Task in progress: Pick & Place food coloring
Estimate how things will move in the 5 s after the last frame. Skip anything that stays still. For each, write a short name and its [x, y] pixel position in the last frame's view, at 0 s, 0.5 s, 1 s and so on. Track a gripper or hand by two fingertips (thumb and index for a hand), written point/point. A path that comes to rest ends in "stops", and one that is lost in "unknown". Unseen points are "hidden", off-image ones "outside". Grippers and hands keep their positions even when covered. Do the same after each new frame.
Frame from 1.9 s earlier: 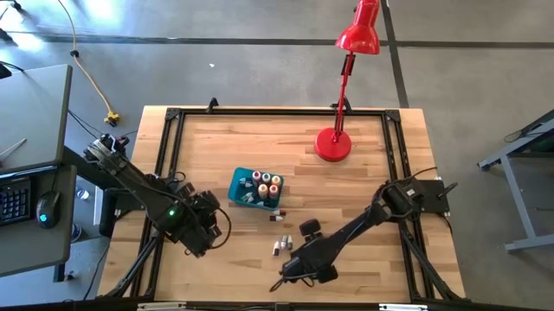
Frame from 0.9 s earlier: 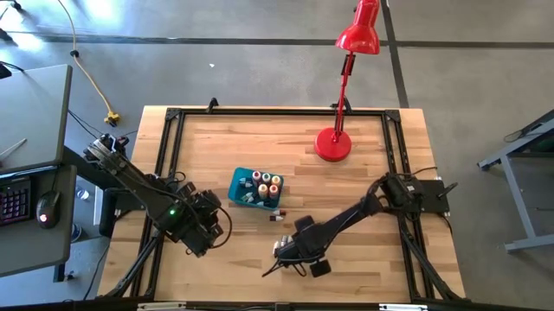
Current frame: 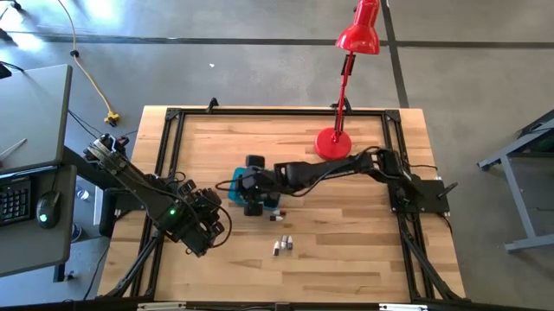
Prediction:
robot's left gripper: [215, 197]/[220, 206] [216, 198]/[223, 207] [249, 226]/[252, 237] [270, 244]/[275, 251] [273, 242]/[280, 248] [273, 243]/[280, 249] [272, 245]/[279, 252] [272, 245]/[274, 248] [239, 190]/[241, 193] [240, 183]/[242, 186] [240, 182]/[243, 185]
robot's right gripper: [239, 191]/[239, 186] [239, 188]/[240, 179] [283, 206]/[283, 199] [304, 232]/[304, 227] [303, 232]/[303, 227] [303, 234]/[303, 229] [303, 236]/[303, 230] stops

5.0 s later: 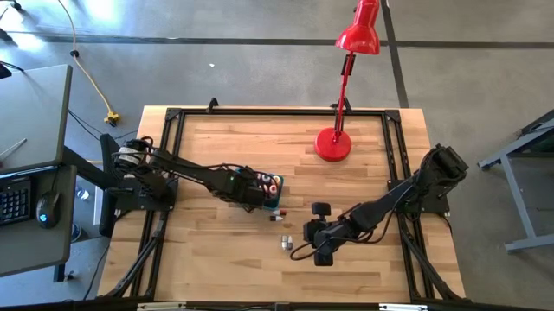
small food coloring bottle: [290, 243] [290, 243] [290, 243] [290, 243] [290, 243] [290, 243] hidden hidden hidden [248, 187] hidden
robot's left gripper: [240, 182]/[243, 185] [242, 186]/[244, 190] [239, 186]/[243, 194] [238, 176]/[243, 186] [229, 212]/[234, 223] [226, 219]/[233, 228] [234, 227]/[239, 235] [238, 222]/[242, 229] [238, 219]/[243, 227] [226, 194]/[231, 203] [222, 190]/[227, 199]
robot's right gripper: [305, 239]/[304, 234] [304, 239]/[304, 234] [301, 231]/[302, 226] [291, 238]/[291, 232] [294, 254]/[290, 243] [291, 252]/[286, 242] [293, 247]/[287, 238] [292, 248]/[288, 240] [277, 248]/[276, 245] [246, 202]/[246, 198] [243, 195]/[242, 188]

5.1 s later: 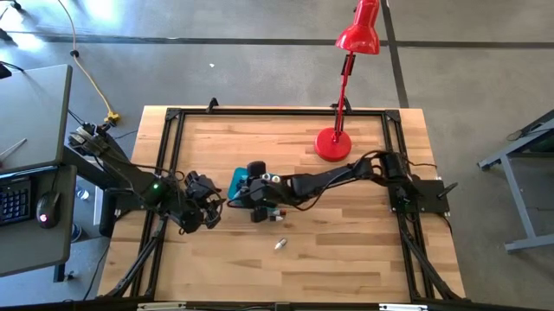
small food coloring bottle: [280, 244] hidden [280, 244] [273, 242] [241, 187] [244, 187] stops
robot's left gripper: [222, 190]/[227, 199] [222, 198]/[227, 206] [226, 203]/[230, 211] [226, 204]/[230, 211] [226, 203]/[230, 211] [226, 201]/[230, 209] [237, 217]/[240, 225] [251, 221]/[254, 230] [263, 222]/[265, 231] stops
robot's right gripper: [241, 194]/[241, 186] [271, 241]/[268, 233] [282, 248]/[277, 238] [275, 244]/[274, 240] [242, 192]/[242, 187] [247, 190]/[247, 179] [271, 219]/[271, 209] [290, 224]/[290, 216] [287, 216]/[287, 207] [282, 217]/[282, 210] [283, 222]/[283, 219]

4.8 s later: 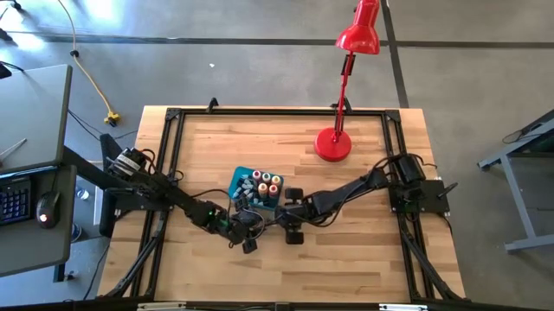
small red food coloring bottle: hidden [273, 213] hidden hidden hidden [273, 202] stops
small dark food coloring bottle: [272, 222] [266, 231] [260, 232] [260, 231] [260, 230] [259, 229] [258, 226] [256, 218] [243, 199] hidden hidden
robot's left gripper: [264, 220]/[266, 229] [265, 226]/[266, 235] [261, 233]/[262, 242] [261, 233]/[260, 243] [262, 228]/[261, 238] [262, 226]/[262, 236] [262, 226]/[262, 234] [263, 219]/[263, 223] [247, 182]/[250, 186] [250, 181]/[254, 186] [246, 177]/[250, 184]
robot's right gripper: [283, 221]/[283, 216] [277, 217]/[277, 212] [270, 202]/[270, 196] [270, 210]/[270, 201] [282, 228]/[282, 220] [283, 231]/[283, 223] [283, 231]/[283, 223] [290, 226]/[291, 218] [297, 215]/[299, 207] [290, 218]/[292, 211] [295, 223]/[296, 215]

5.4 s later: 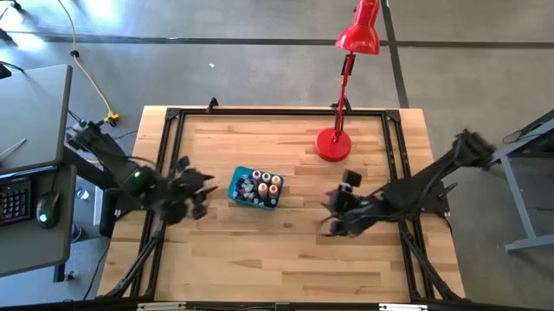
robot's left gripper: [217, 175]/[221, 183] [214, 191]/[215, 200] [209, 186]/[210, 195] stops
robot's right gripper: [321, 200]/[323, 192] [340, 205]/[338, 197] [349, 202]/[348, 194] [346, 192]/[346, 185] stops

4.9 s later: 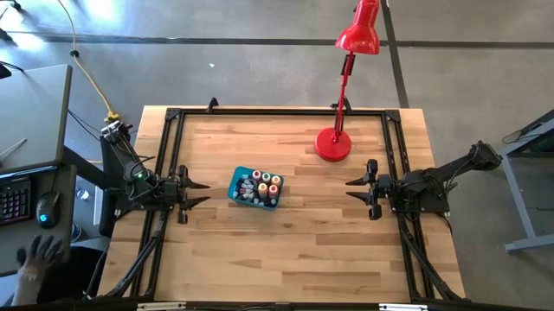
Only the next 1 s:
gloved human hand: [21, 250]/[39, 236] [15, 228]/[41, 216] [22, 207]/[38, 194]

